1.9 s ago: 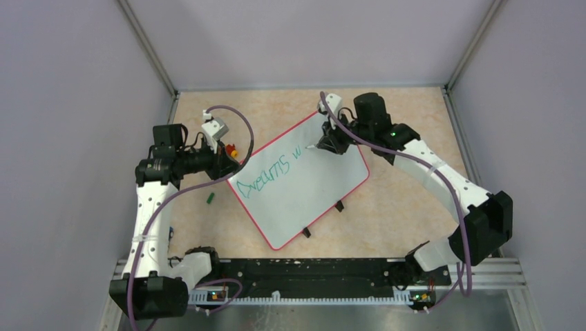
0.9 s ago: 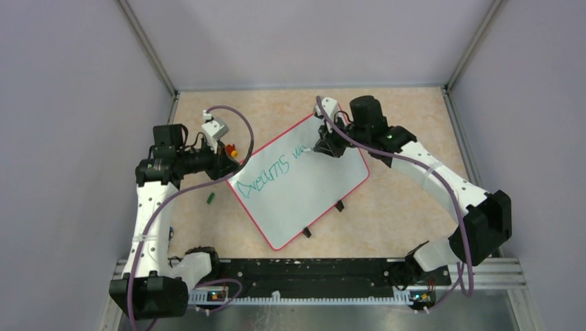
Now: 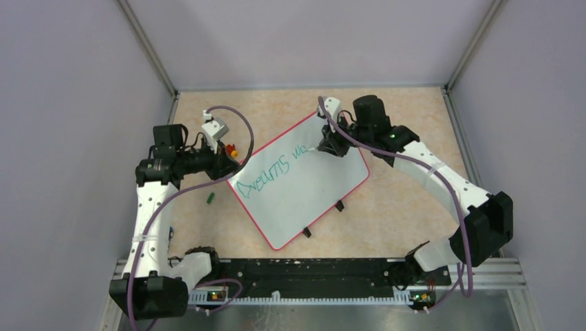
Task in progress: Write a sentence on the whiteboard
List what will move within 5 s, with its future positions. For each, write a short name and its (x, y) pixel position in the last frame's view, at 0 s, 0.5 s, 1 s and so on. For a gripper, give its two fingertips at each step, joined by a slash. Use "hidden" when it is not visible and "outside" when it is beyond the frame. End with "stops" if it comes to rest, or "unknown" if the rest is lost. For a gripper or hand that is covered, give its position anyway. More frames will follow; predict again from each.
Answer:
white marker with green tip: (320, 148) (319, 145) (322, 142) (320, 140) (321, 142) (324, 146) (324, 145) (323, 140) (325, 137) (328, 136) (330, 135)
robot's right gripper: (319, 146)/(320, 145) (317, 144)/(318, 142) (321, 141)/(322, 139) (319, 139)/(320, 138) (320, 139)/(321, 137) (324, 146)/(325, 144) (322, 144)/(323, 142) (322, 138)/(322, 137) (324, 136)/(325, 134) (324, 136)/(325, 135) (328, 134)/(330, 132)

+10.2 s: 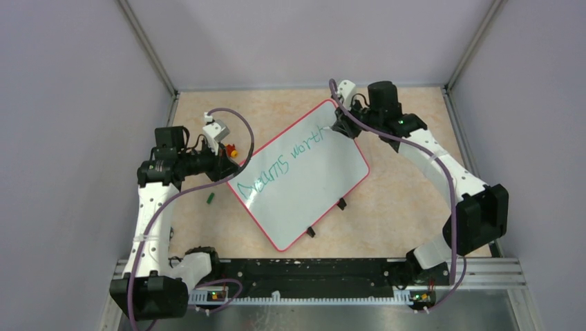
white marker with green tip: (335, 128) (340, 128) (340, 137) (326, 161) (305, 189) (296, 200) (292, 205) (292, 204) (291, 202) (288, 198) (285, 198)
robot's left gripper: (241, 167)/(241, 167) (241, 167)/(241, 167) (241, 167)/(241, 167) (242, 166)/(246, 170) (246, 165)/(251, 171) (249, 167)/(251, 169) (253, 165)/(254, 166) (253, 161)/(253, 161) (248, 167)/(248, 167) (245, 158)/(249, 165) (247, 159)/(251, 164)
robot's right gripper: (334, 126)/(335, 125) (338, 126)/(339, 124) (340, 136)/(341, 135) (327, 154)/(327, 152) (304, 189)/(304, 187) (290, 199)/(290, 197) (294, 203)/(294, 201) (293, 202)/(293, 200) (293, 202)/(293, 200) (289, 195)/(289, 193) (285, 197)/(285, 195)

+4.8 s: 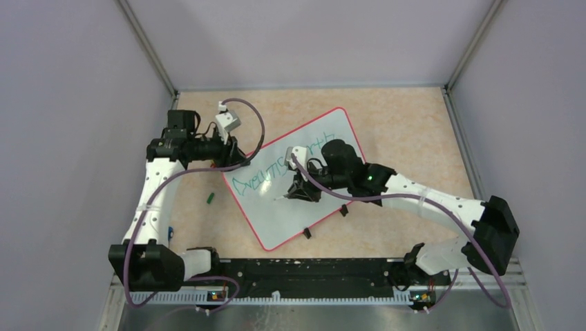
white marker with green tip: (287, 196) (282, 201) (280, 205) (276, 202) (274, 200) (274, 205) (276, 216) (278, 226) (272, 218) (275, 214) (280, 216)
robot's right gripper: (287, 195)/(287, 193) (283, 200)/(283, 198) (278, 208)/(279, 206) (276, 203)/(277, 201) (272, 198)/(272, 196) (270, 203)/(270, 201) (277, 220)/(277, 218) (277, 228)/(277, 226) (269, 218)/(269, 216) (276, 210)/(276, 208) (281, 215)/(281, 213)

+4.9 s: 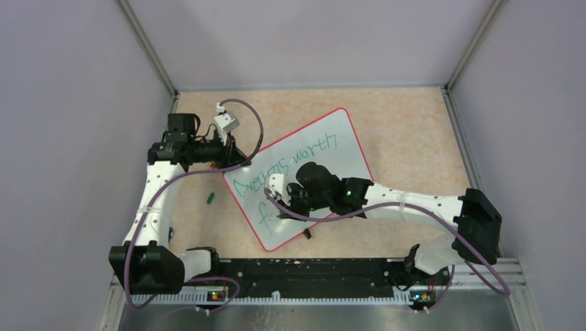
white marker with green tip: (280, 216) (282, 216) (281, 216) (280, 214) (284, 210) (284, 214) (284, 214) (281, 210) (280, 210) (284, 203) (286, 206)
robot's right gripper: (280, 214)/(280, 212) (282, 214)/(283, 212) (281, 214)/(281, 212) (280, 211)/(281, 209) (283, 207)/(283, 205) (283, 211)/(283, 209) (285, 215)/(285, 213) (279, 207)/(279, 205) (278, 209)/(278, 207) (284, 202)/(284, 200) (286, 204)/(286, 202)

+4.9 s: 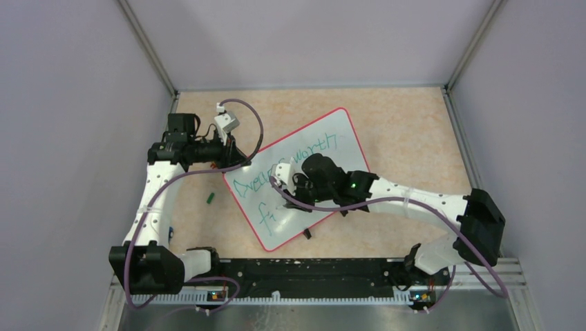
white marker with green tip: (287, 206) (285, 208) (286, 211) (287, 211) (287, 206) (288, 208) (291, 218) (289, 221) (291, 209) (290, 202) (287, 199)
robot's right gripper: (286, 204)/(287, 202) (284, 206)/(284, 204) (285, 210)/(286, 208) (288, 210)/(288, 208) (287, 203)/(287, 201) (287, 205)/(287, 203) (291, 217)/(291, 215) (289, 221)/(289, 219) (290, 208)/(291, 206) (289, 204)/(290, 202) (285, 197)/(285, 195)

